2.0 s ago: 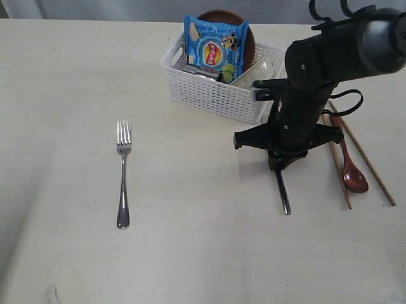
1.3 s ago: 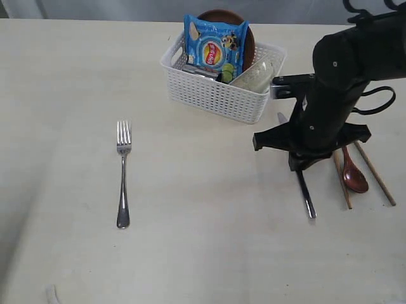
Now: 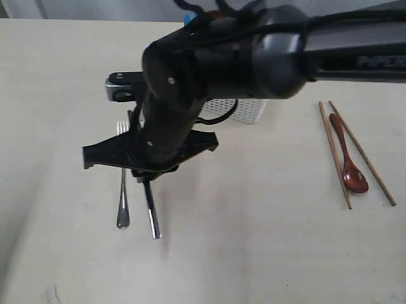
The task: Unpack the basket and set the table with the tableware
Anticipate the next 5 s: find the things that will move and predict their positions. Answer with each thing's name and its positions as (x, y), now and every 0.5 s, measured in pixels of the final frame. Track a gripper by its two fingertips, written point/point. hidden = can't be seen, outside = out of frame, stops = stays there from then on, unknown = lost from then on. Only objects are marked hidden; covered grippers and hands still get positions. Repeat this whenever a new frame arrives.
silver table knife: (144, 175) (91, 180) (97, 179) (103, 178) (107, 177) (107, 177) (107, 177) (107, 177) (107, 177) (103, 178) (102, 179)
robot's right gripper: (142, 176)/(151, 175) (86, 183)/(95, 182) (98, 175)/(107, 176) (89, 173)/(114, 175) (101, 160)/(122, 159) (144, 183)/(144, 183) (128, 201)/(128, 201) (112, 184)/(112, 184) (108, 178)/(108, 178) (109, 191)/(109, 191) (107, 192)/(107, 192)

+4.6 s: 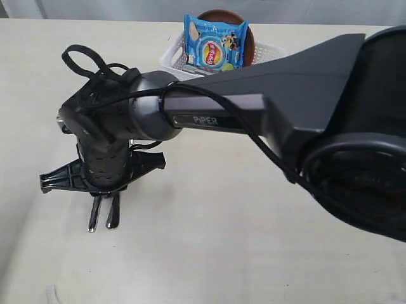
blue Lay's chip bag: (215, 50) (215, 50) (215, 50) (215, 50) (215, 50) (215, 50) (215, 50) (215, 50) (215, 50) (214, 47) (212, 10)
brown wooden plate: (222, 44) (222, 44) (222, 44) (222, 44) (222, 44) (222, 44) (222, 44) (222, 44) (222, 44) (219, 42) (216, 7)
robot's right gripper: (109, 193)/(109, 193) (105, 185)/(105, 185) (158, 108)/(158, 108) (246, 49)/(246, 49) (267, 24)/(268, 23) (248, 15)/(273, 11) (199, 34)/(226, 32) (226, 24)/(256, 15) (221, 34)/(244, 24) (234, 40)/(239, 37) outside

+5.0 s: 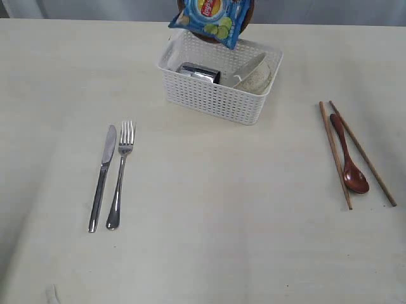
white plastic basket: (219, 76) (219, 76) (219, 76) (219, 76) (219, 76) (219, 76) (219, 76) (219, 76) (219, 76) (219, 76) (212, 73)
blue Lay's chip bag: (212, 10) (299, 1) (311, 46) (316, 54) (321, 61) stops
brown wooden plate: (216, 7) (299, 0) (315, 49) (319, 62) (322, 72) stops
pale ceramic bowl: (249, 77) (247, 79) (247, 79) (247, 79) (247, 79) (247, 79) (247, 79) (247, 79) (246, 79) (242, 77) (235, 75)
shiny metal cup: (199, 75) (200, 70) (200, 70) (200, 70) (200, 70) (200, 70) (200, 70) (200, 70) (200, 70) (196, 70) (190, 60)
robot's right gripper: outside outside (339, 46)/(344, 50) (343, 69)/(348, 74) (344, 49)/(359, 63) (373, 27)/(392, 40) outside (202, 42)/(225, 47) (196, 66)/(218, 75) (189, 69)/(210, 78) (192, 64)/(193, 64)

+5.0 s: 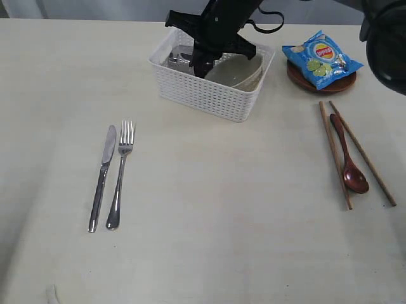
robot's right gripper: (192, 64)/(193, 64) (190, 30)/(190, 30) (201, 50)/(217, 54) (215, 30)/(237, 31) (239, 42)/(262, 41) (245, 60)/(269, 57) (245, 68)/(268, 65) (246, 68)/(268, 64) (241, 61)/(263, 56) (242, 68)/(263, 63) (242, 75)/(263, 70)

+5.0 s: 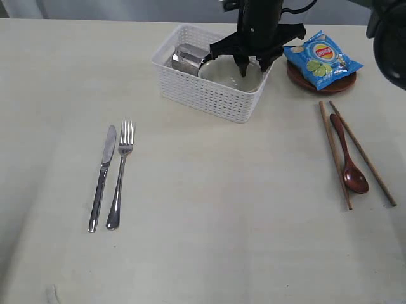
pale ceramic bowl: (231, 77) (233, 77) (234, 78) (235, 79) (236, 80) (236, 79) (237, 78) (237, 78) (236, 77) (228, 68) (223, 49)
shiny metal cup: (193, 61) (196, 61) (196, 63) (196, 64) (197, 65) (200, 63) (202, 61) stops
robot's right gripper: (242, 75)/(263, 70) (241, 82)/(261, 77) (238, 86)/(258, 82) (200, 55)/(222, 55) (190, 75)/(212, 72) (184, 67)/(207, 66) (182, 49)/(205, 50) (195, 59)/(218, 60) (201, 79)/(215, 78) (196, 58)/(198, 57) (191, 27)/(194, 26)

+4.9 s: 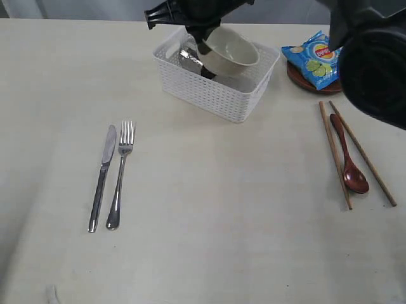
pale ceramic bowl: (228, 52) (204, 35) (231, 127) (200, 174) (192, 191) (192, 194) stops
robot's right gripper: (196, 38)/(199, 38) (171, 22)/(175, 21) (208, 134)/(211, 133) (167, 211)/(170, 207) (160, 242)/(177, 216) (143, 161)/(162, 137) (224, 6)/(225, 6) (197, 27)/(216, 33) (185, 42)/(206, 56) (199, 46)/(219, 60) (200, 52)/(219, 66)

